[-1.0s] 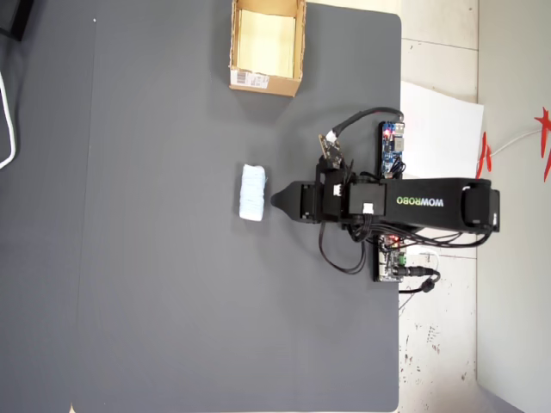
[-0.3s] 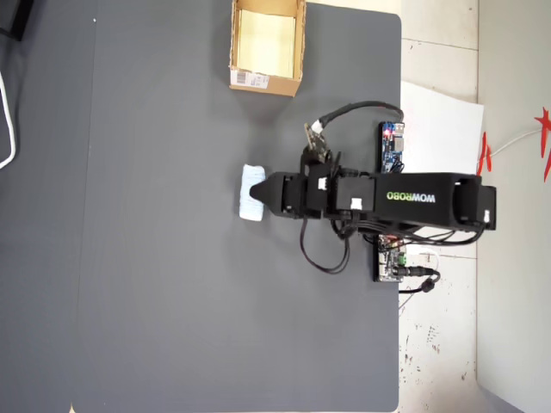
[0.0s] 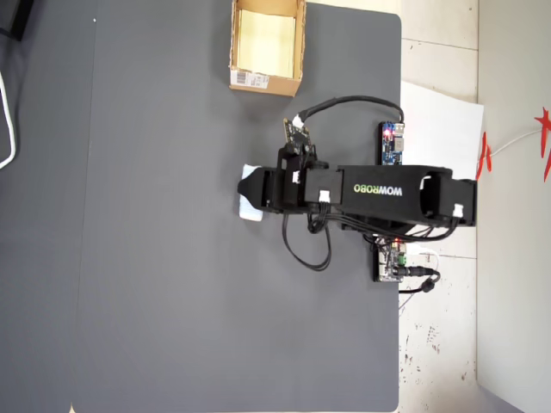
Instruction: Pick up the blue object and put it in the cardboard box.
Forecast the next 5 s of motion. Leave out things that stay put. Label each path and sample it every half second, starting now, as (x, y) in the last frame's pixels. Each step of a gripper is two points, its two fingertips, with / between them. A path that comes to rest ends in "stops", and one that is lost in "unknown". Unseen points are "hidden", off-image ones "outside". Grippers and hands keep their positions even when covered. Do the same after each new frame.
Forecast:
light blue spool of twine: (252, 193) (252, 193) (248, 182) (253, 132) (258, 83) (263, 34) (276, 23) (282, 19) stops
gripper: (243, 190)/(263, 194) (242, 190)/(263, 193) (238, 178)/(252, 181) (231, 130)/(240, 138) (250, 65)/(251, 80) (265, 19)/(264, 39) (272, 10)/(270, 39) (246, 78)/(250, 96) (252, 162)/(259, 169) (268, 192)/(277, 195) (271, 199)/(283, 201)

